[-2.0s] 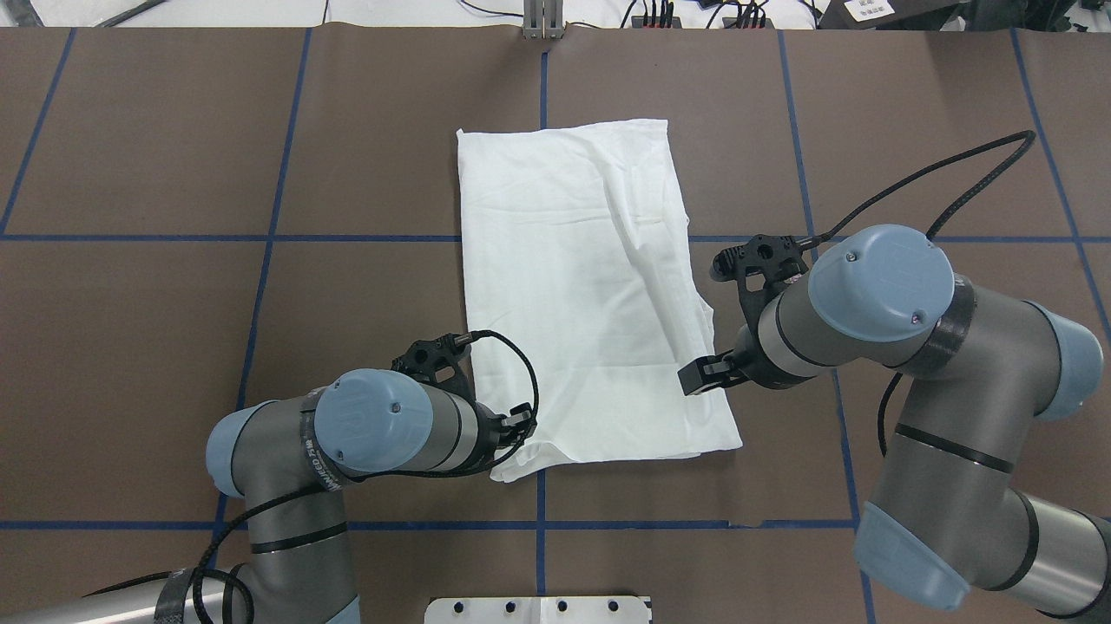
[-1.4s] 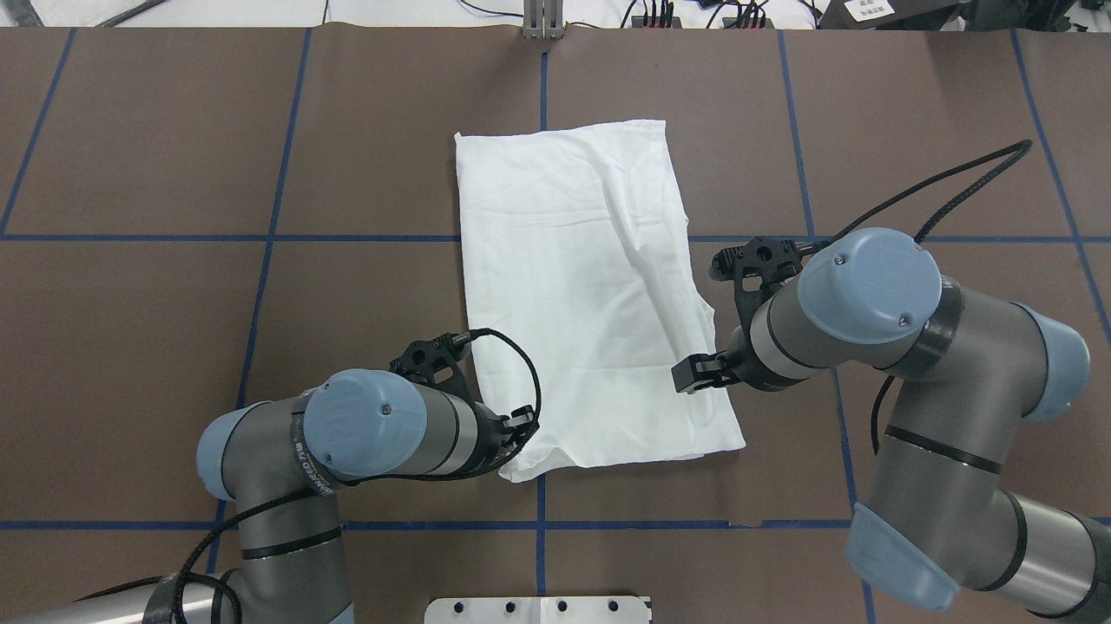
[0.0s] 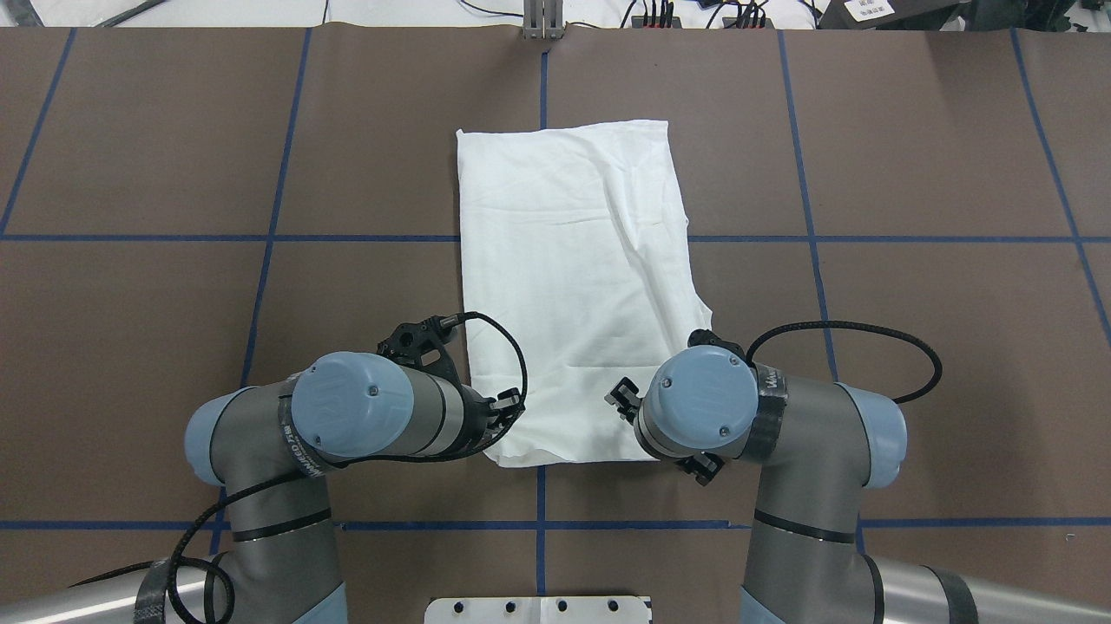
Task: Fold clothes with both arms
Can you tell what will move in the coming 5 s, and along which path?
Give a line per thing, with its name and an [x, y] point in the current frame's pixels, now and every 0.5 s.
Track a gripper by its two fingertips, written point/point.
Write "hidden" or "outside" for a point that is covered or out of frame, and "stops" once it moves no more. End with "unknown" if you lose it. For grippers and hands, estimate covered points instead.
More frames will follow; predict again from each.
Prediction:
white garment: [587, 296] [587, 296] [587, 296] [588, 297] [591, 301] [584, 307] [562, 344] [540, 380] [521, 410] [524, 382] [526, 363]
robot's left gripper: [498, 427]/[502, 426] [499, 427]/[502, 426] [498, 427]/[502, 426] [496, 428]/[500, 426] [496, 428]/[500, 426] [500, 427]/[503, 426] [482, 447]/[486, 445] [448, 524]/[452, 522] [413, 537]/[418, 535] [419, 417]/[423, 415] [415, 337]/[419, 336]
robot's right gripper: [629, 414]/[681, 460] [635, 424]/[685, 470] [642, 425]/[691, 471] [650, 436]/[679, 463] [657, 443]/[662, 447] [646, 429]/[649, 431] [632, 433]/[635, 436] [602, 503]/[605, 506] [601, 489]/[604, 492] [583, 393]/[587, 396] [572, 349]/[576, 351]

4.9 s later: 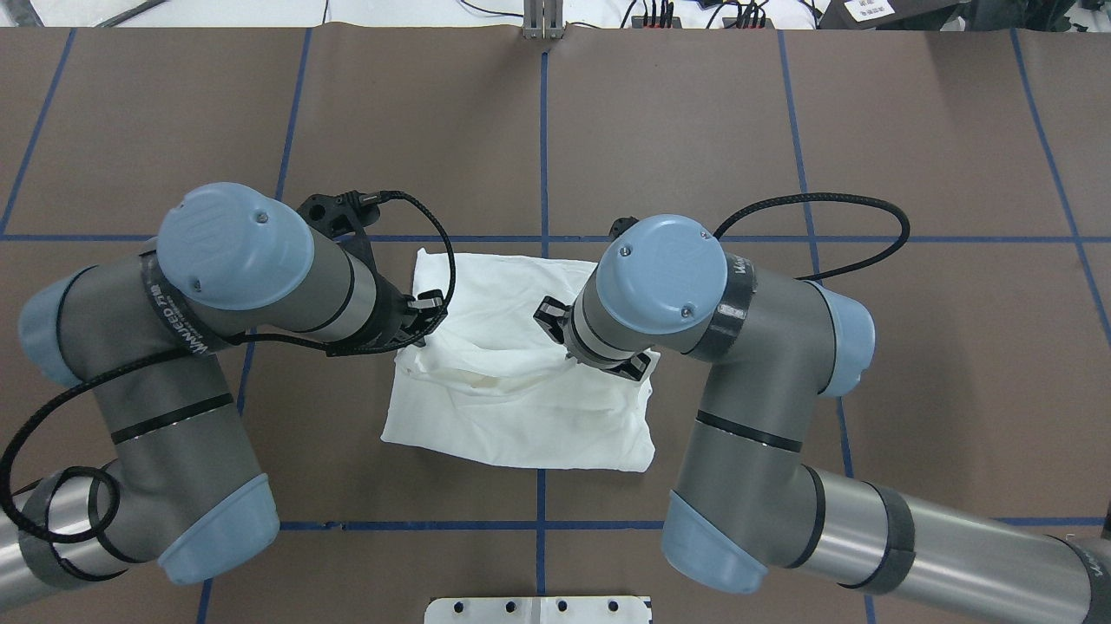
white garment: [526, 364] [524, 357] [523, 349] [523, 346] stops
robot's left gripper: [414, 343]/[419, 341] [426, 317]/[430, 316] [423, 292]/[426, 291] [424, 285]/[427, 283] [418, 275]/[437, 265] [341, 226]/[400, 196] [253, 176]/[317, 153] [228, 167]/[293, 145] [219, 163]/[284, 141] [214, 160]/[279, 136] [211, 155]/[277, 133]
robot's right gripper: [574, 354]/[578, 356] [558, 314]/[561, 316] [565, 283]/[569, 285] [573, 279]/[576, 281] [562, 263]/[588, 280] [541, 246]/[597, 283] [503, 288]/[567, 313] [481, 360]/[547, 368] [475, 307]/[538, 306] [490, 204]/[550, 201] [524, 162]/[584, 158]

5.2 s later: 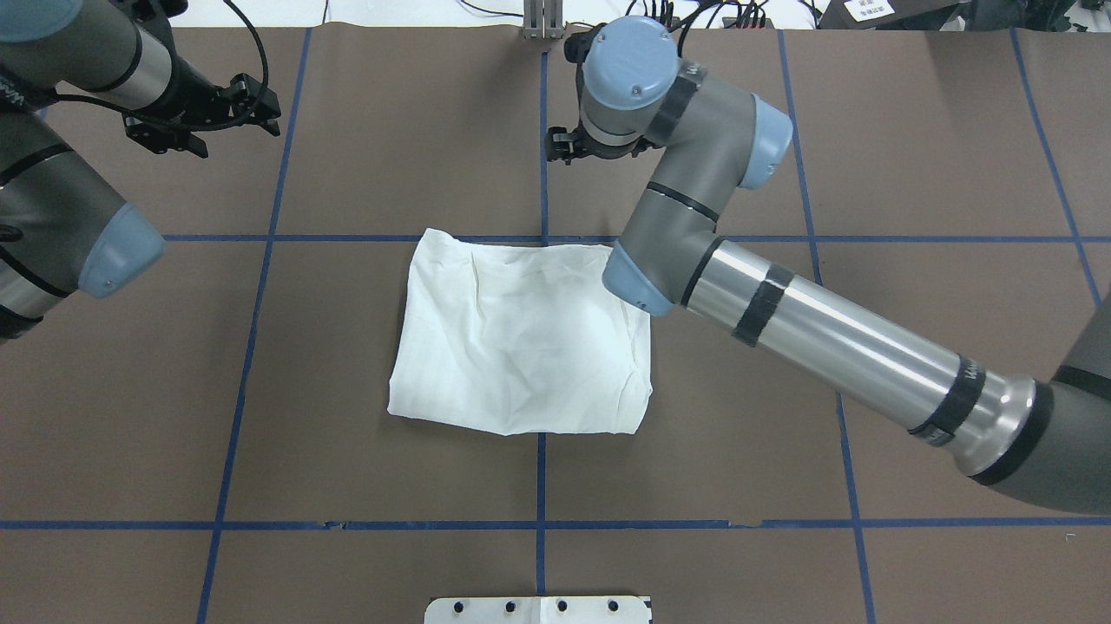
white garment: [523, 338] [523, 338] [523, 338] [523, 338] [523, 338] [523, 338] [523, 338] [523, 337] [523, 337] [530, 330] [542, 321]
robot's right gripper: [571, 159]/[631, 152] [589, 181]/[649, 175] [569, 242]/[624, 238] [577, 265]/[620, 262] [580, 265]/[622, 262] [582, 257]/[622, 255] [579, 266]/[617, 263] [582, 269]/[615, 267] [596, 262]/[597, 262] [617, 247]/[618, 247] [641, 248]/[644, 248]

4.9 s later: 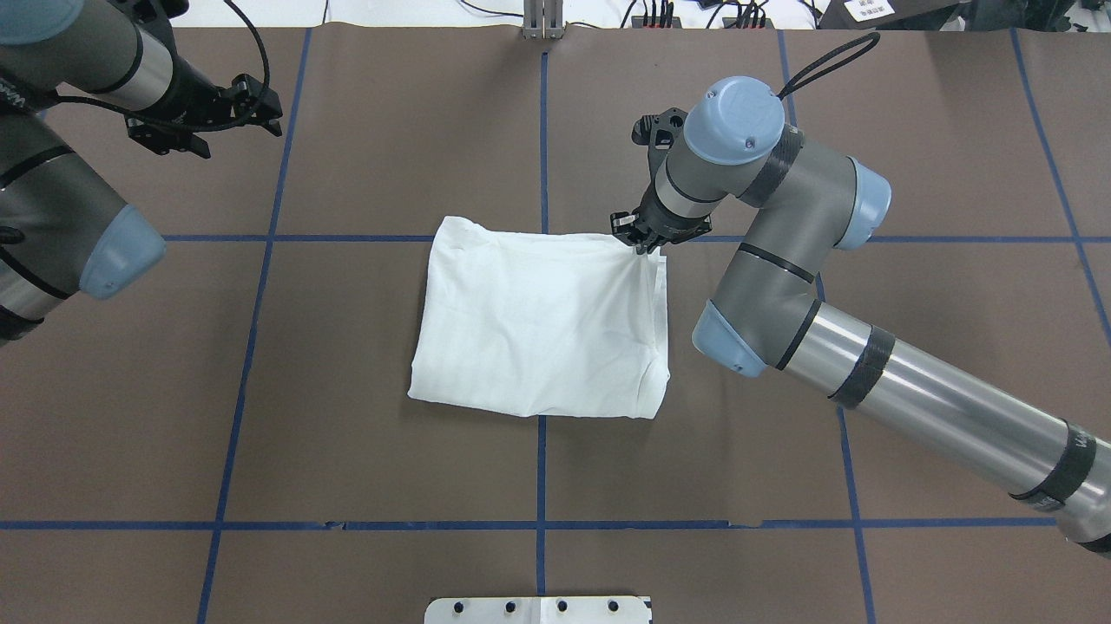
robot's left gripper: [209, 150]/[275, 131] [207, 148]/[273, 128] [143, 138]/[214, 134] outside outside outside outside outside stops
robot's right gripper: [640, 248]/[643, 248] [651, 221]/[681, 220] [798, 171]/[857, 163] [1025, 165]/[1084, 143] outside outside outside outside outside outside outside

